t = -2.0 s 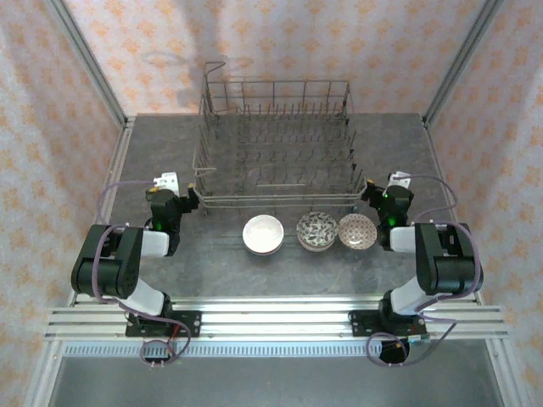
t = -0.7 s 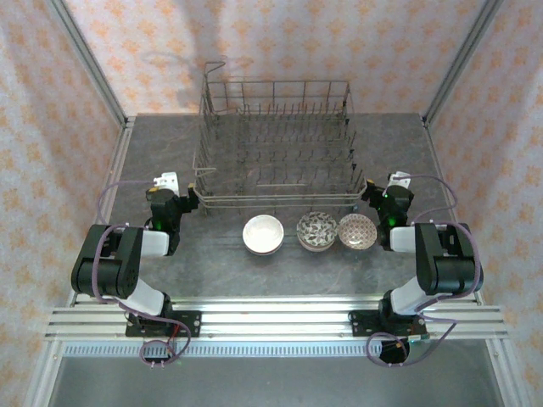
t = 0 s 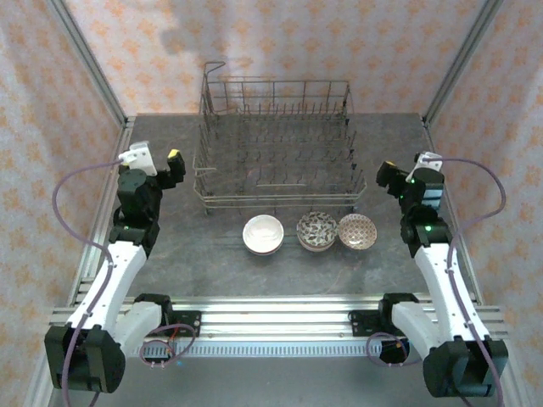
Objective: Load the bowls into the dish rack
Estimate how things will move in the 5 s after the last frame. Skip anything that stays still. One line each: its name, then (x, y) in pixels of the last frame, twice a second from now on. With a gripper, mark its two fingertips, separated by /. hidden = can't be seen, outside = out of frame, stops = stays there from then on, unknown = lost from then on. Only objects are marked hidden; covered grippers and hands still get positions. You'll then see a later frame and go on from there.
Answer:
brown and white patterned bowl: (357, 231) (357, 231) (357, 231) (357, 231) (356, 230) (353, 226) (357, 224) (370, 218) (375, 196) (373, 166) (368, 155)
robot's left gripper: (139, 158)/(173, 152) (188, 159)/(217, 163) (214, 165)/(242, 176) (221, 164)/(248, 176) (234, 166)/(259, 181) (239, 166)/(263, 182) (244, 162)/(267, 180) (274, 161)/(294, 184) (328, 183)/(334, 211) (363, 192)/(359, 220) (367, 175)/(362, 198)
robot's right gripper: (390, 165)/(420, 175) (346, 202)/(371, 208) (353, 222)/(377, 230) (366, 228)/(385, 238) (362, 234)/(375, 240) (363, 232)/(367, 234) (371, 232)/(374, 233) (387, 231)/(389, 232) (409, 208)/(411, 209) (405, 168)/(408, 169) (386, 159)/(389, 159)

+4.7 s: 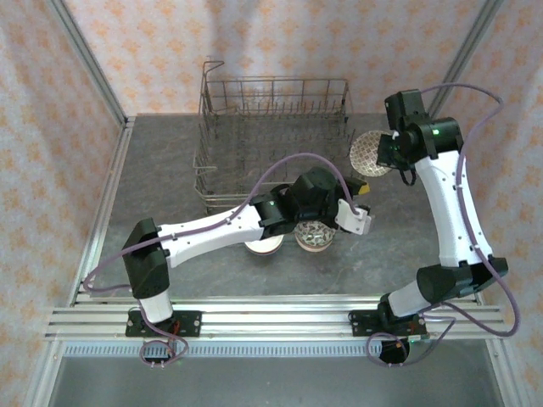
brown and white patterned bowl: (372, 153) (365, 155) (358, 157) (352, 159) (350, 159) (346, 155) (342, 143) (343, 145) stops
robot's left gripper: (367, 190)/(362, 215) (366, 172)/(361, 194) (360, 166)/(355, 185) (356, 175)/(355, 181) (355, 176)/(354, 180) (354, 170)/(354, 174) (351, 156)/(352, 160) (351, 156)/(352, 160) (353, 154)/(354, 158) (354, 158)/(355, 161) (354, 160)/(355, 163)
robot's right gripper: (394, 159)/(397, 159) (382, 158)/(385, 159) (377, 160)/(380, 160) (371, 162)/(374, 162) (362, 161)/(377, 160) (352, 148)/(383, 152) (342, 135)/(370, 145) (336, 134)/(363, 148) (333, 138)/(359, 154) (332, 140)/(356, 155) (334, 143)/(353, 155)

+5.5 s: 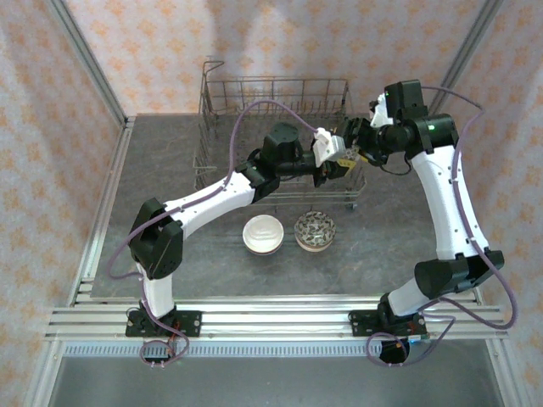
brown and white patterned bowl: (344, 148) (341, 149) (337, 148) (333, 146) (338, 142) (342, 142) (340, 148) (336, 154) (334, 158) (332, 161) (332, 162)
robot's left gripper: (353, 157)/(354, 162) (348, 158)/(351, 168) (339, 153)/(346, 170) (318, 141)/(328, 157) (286, 132)/(299, 146) (278, 136)/(293, 150) (276, 142)/(290, 155) (272, 145)/(286, 158) stops
robot's right gripper: (335, 142)/(354, 153) (332, 144)/(351, 155) (327, 141)/(346, 150) (325, 140)/(344, 147) (325, 138)/(345, 143) (330, 138)/(350, 140) (326, 147)/(346, 146) (323, 150)/(344, 147) (321, 159)/(340, 155) stops

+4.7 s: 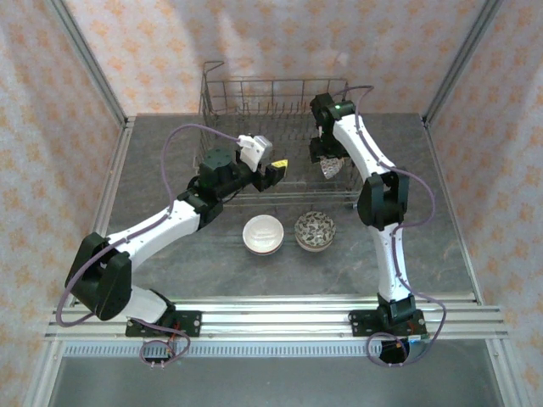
robot's left gripper: (271, 147)/(286, 161) (270, 147)/(285, 161) (271, 149)/(286, 163) (280, 151)/(294, 166) (303, 182)/(312, 201) (329, 229)/(334, 245) (322, 240)/(326, 254) (321, 242)/(324, 252) (318, 241)/(320, 248) (317, 246)/(318, 251) (319, 246)/(320, 248)
robot's right gripper: (320, 161)/(339, 158) (320, 161)/(340, 158) (326, 156)/(350, 153) (329, 134)/(354, 133) (350, 154)/(378, 157) (368, 177)/(395, 184) (367, 185)/(393, 192) (367, 187)/(393, 193) (366, 187)/(391, 193) stops

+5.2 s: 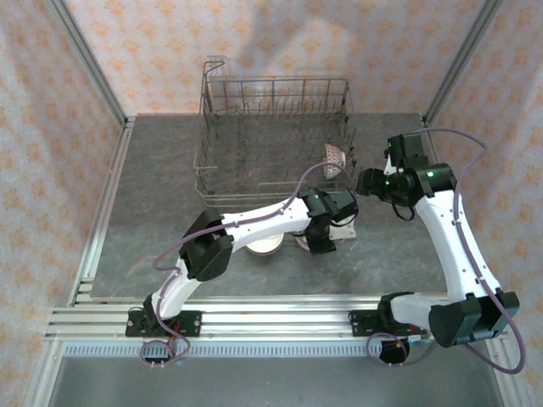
pink bowl with black floral interior: (314, 230) (314, 230) (313, 228) (313, 223) (318, 200) (326, 177) (331, 165) stops
robot's left gripper: (320, 246)/(320, 247) (319, 245)/(320, 246) (318, 243)/(318, 243) (319, 240)/(319, 241) (326, 221)/(326, 222) (330, 180)/(331, 180) (334, 164)/(334, 164) (337, 164)/(337, 165) (338, 167)/(338, 168) stops
robot's right gripper: (363, 187)/(388, 193) (363, 187)/(388, 193) (364, 183)/(388, 191) (363, 182)/(387, 190) (357, 173)/(381, 186) (344, 149)/(363, 166) (340, 137)/(355, 157) (335, 138)/(348, 158) (334, 148)/(348, 166) stops

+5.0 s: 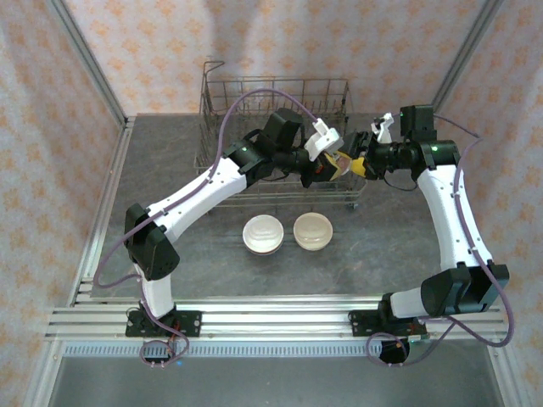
pink bowl with black floral interior: (334, 162) (334, 162) (334, 162) (334, 162) (333, 161) (329, 155) (326, 149) (322, 143) (317, 147) (312, 152) (308, 159)
robot's left gripper: (339, 170)/(339, 170) (341, 168)/(341, 168) (341, 169)/(341, 169) (341, 170)/(341, 170) (338, 165)/(340, 168) (327, 153)/(333, 161) (270, 131)/(281, 136) (253, 142)/(263, 143) (255, 144)/(266, 146) (245, 146)/(256, 147) (236, 152)/(247, 153)
robot's right gripper: (336, 151)/(347, 164) (333, 151)/(346, 166) (333, 151)/(347, 166) (334, 153)/(346, 166) (333, 151)/(345, 163) (332, 141)/(346, 152) (316, 134)/(334, 139) (309, 140)/(329, 139) (304, 144)/(324, 142) (300, 148)/(320, 145) (296, 156)/(315, 153)

